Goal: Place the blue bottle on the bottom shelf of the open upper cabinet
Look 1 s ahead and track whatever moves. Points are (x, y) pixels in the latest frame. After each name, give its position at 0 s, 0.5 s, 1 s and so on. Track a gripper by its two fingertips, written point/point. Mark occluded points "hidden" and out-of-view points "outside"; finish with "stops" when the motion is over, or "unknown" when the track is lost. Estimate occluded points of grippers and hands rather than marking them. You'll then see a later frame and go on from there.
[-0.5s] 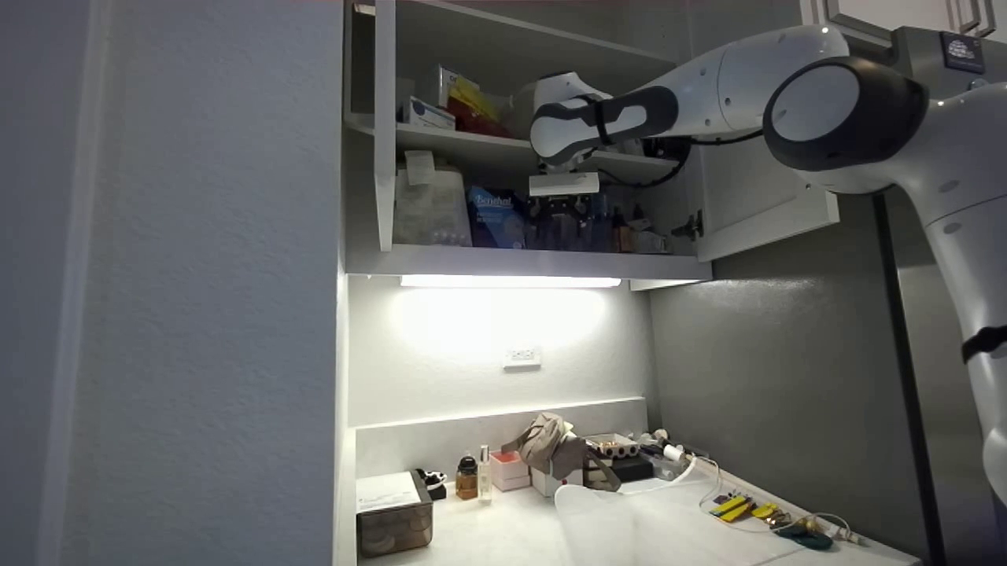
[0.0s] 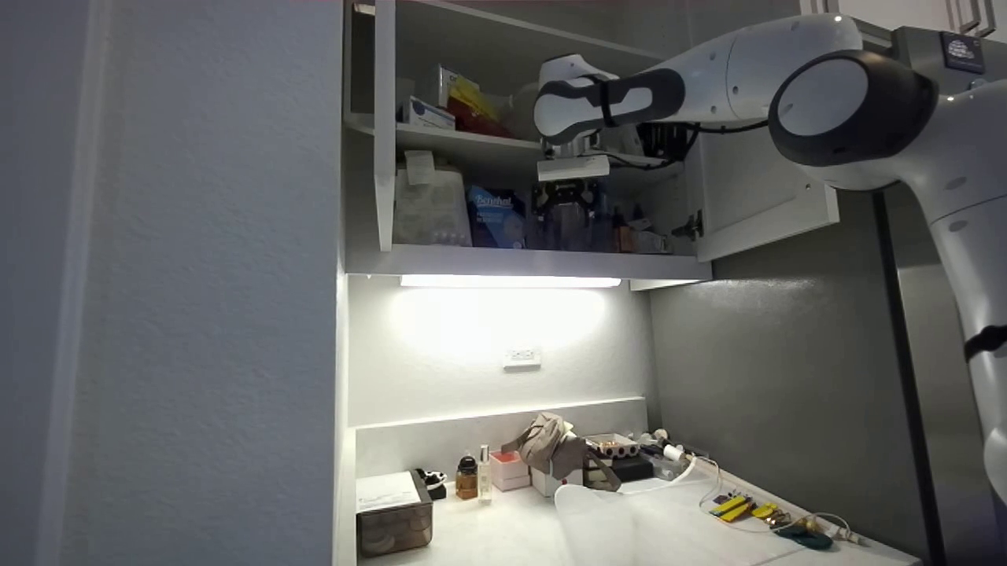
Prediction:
gripper: (585, 226)/(548, 229) (600, 212)/(560, 217) (632, 192)/(589, 200)

